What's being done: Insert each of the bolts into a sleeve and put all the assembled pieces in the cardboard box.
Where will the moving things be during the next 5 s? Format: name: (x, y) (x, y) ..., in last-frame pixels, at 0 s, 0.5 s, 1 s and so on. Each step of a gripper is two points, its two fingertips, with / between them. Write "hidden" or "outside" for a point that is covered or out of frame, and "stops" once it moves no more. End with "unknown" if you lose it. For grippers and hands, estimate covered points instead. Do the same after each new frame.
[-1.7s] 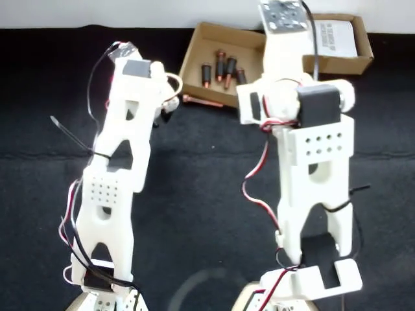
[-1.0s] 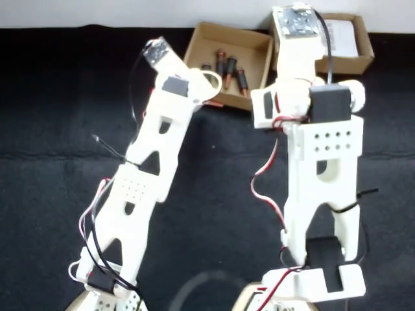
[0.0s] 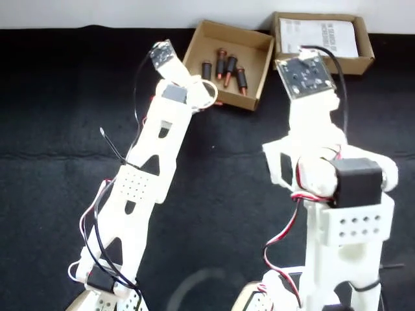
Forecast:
copper bolt: (202, 100) (202, 100) (203, 108) (204, 121) (221, 142) (225, 144) (226, 144) (226, 143) hidden hidden hidden
left gripper: (184, 111)/(198, 104) (177, 112)/(191, 105) (174, 115)/(187, 109) (174, 118)/(186, 114) (177, 122)/(191, 126) (195, 121)/(211, 132) (220, 133)/(236, 147) (220, 140)/(233, 151) (220, 134)/(227, 139) (205, 102)/(213, 106) (192, 86)/(200, 92)
right gripper: (290, 146)/(302, 144) (294, 149)/(306, 147) (291, 152)/(303, 149) (283, 156)/(296, 152) (283, 156)/(296, 152) (283, 156)/(296, 152) (284, 163)/(297, 159) (285, 164)/(298, 161) (294, 163)/(307, 160) stops

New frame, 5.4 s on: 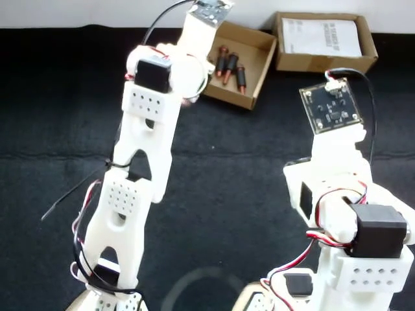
copper bolt: (198, 91) (210, 114) (215, 122) hidden hidden hidden hidden hidden hidden hidden hidden
left gripper: (194, 86)/(202, 93) (188, 89)/(201, 101) (191, 107)/(205, 118) (198, 119)/(212, 128) (204, 121)/(216, 129) (203, 114)/(211, 120) (204, 115)/(219, 124) (204, 118)/(225, 131) (202, 118)/(218, 129) (200, 118)/(211, 126) (199, 118)/(207, 126)

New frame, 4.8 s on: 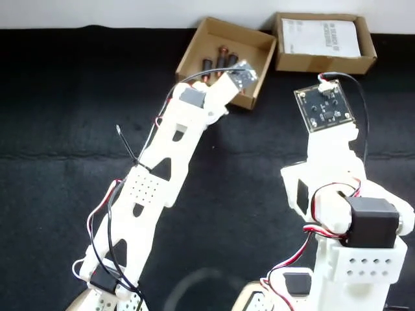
copper bolt: hidden hidden hidden (220, 138) (224, 141) (227, 143) (228, 142) (227, 141) hidden (187, 130) (189, 131)
left gripper: (199, 117)/(207, 124) (199, 118)/(206, 128) (199, 120)/(205, 131) (201, 121)/(207, 134) (208, 123)/(215, 133) (216, 125)/(223, 132) (217, 129)/(228, 139) (216, 133)/(230, 147) (206, 130)/(216, 141) (190, 124)/(201, 136) (191, 127)/(203, 141)
right gripper: (292, 167)/(305, 164) (293, 167)/(306, 164) (294, 167)/(307, 164) (295, 167)/(308, 164) (296, 167)/(309, 164) (296, 168)/(309, 165) (298, 167)/(311, 164) (300, 166)/(313, 163) (304, 162)/(317, 158) stops

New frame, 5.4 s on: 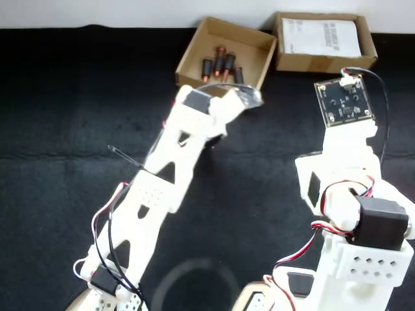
copper bolt: (190, 132) (190, 132) (190, 132) (190, 132) hidden hidden hidden (181, 115) (180, 108) hidden (182, 103)
black sleeve: hidden hidden hidden hidden (309, 110) (300, 129) (300, 130) (299, 132) (294, 138) (289, 139) (277, 149)
left gripper: (196, 131)/(207, 146) (186, 129)/(200, 147) (190, 131)/(203, 147) (191, 136)/(204, 150) (184, 147)/(197, 156) (187, 138)/(198, 145) (178, 127)/(188, 132) (170, 117)/(180, 119) (171, 109)/(181, 111) (177, 111)/(189, 107) (177, 107)/(185, 101)
right gripper: (305, 157)/(318, 154) (305, 157)/(318, 154) (306, 149)/(319, 146) (307, 125)/(320, 125) (304, 105)/(315, 108) (295, 125)/(306, 128) (294, 126)/(306, 128) (293, 128)/(304, 130) (288, 136)/(299, 137) (284, 137)/(295, 138) (271, 147)/(283, 147)

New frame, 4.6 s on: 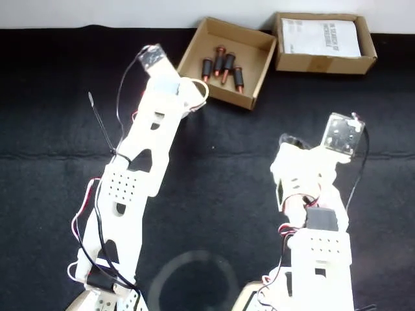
copper bolt: (181, 106) (182, 102) (177, 97) hidden hidden (191, 142) (193, 142) (192, 128) (178, 95) (183, 115) (188, 135)
black sleeve: (288, 140) (274, 151) (276, 143) (276, 143) (276, 143) (276, 143) (276, 143) (275, 141) (274, 139) (258, 147) (242, 155)
left gripper: (178, 111)/(189, 104) (176, 106)/(184, 100) (176, 102)/(184, 97) (190, 134)/(199, 137) (184, 139)/(197, 143) (180, 142)/(199, 147) (185, 139)/(203, 143) (188, 122)/(197, 123) (174, 89)/(184, 90) (180, 106)/(190, 109) (186, 124)/(197, 127)
right gripper: (283, 137)/(294, 138) (268, 149)/(280, 149) (270, 140)/(281, 141) (270, 140)/(281, 141) (270, 140)/(282, 141) (270, 141)/(282, 141) (270, 140)/(282, 141) (269, 139)/(281, 139) (267, 135)/(280, 136) (251, 143)/(264, 143) (234, 151)/(249, 149)

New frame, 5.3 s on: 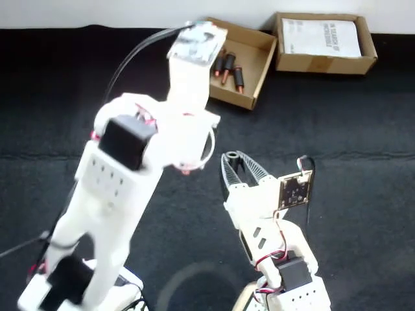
copper bolt: (191, 146) (213, 120) (221, 102) (232, 116) (230, 119) (230, 119) (232, 130) (225, 145) (223, 153) (242, 148) (267, 143)
black sleeve: (232, 160) (232, 152) (230, 153) (231, 154) (230, 154) (230, 154) (229, 154) (225, 158) (223, 159) (242, 154) (267, 148)
left gripper: (189, 135)/(201, 139) (207, 115)/(220, 121) (214, 97)/(228, 101) (226, 110)/(240, 114) (222, 112)/(237, 117) (223, 112)/(238, 117) (224, 122)/(242, 129) (213, 138)/(244, 151) (197, 147)/(240, 161) (159, 152)/(199, 157) (123, 159)/(151, 157)
right gripper: (224, 156)/(239, 153) (224, 148)/(239, 145) (222, 149)/(238, 146) (223, 150)/(238, 147) (222, 150)/(237, 147) (222, 150)/(237, 147) (221, 151)/(237, 147) (216, 153)/(233, 149) (215, 154)/(231, 149) (233, 148)/(250, 145) (257, 141)/(276, 140)

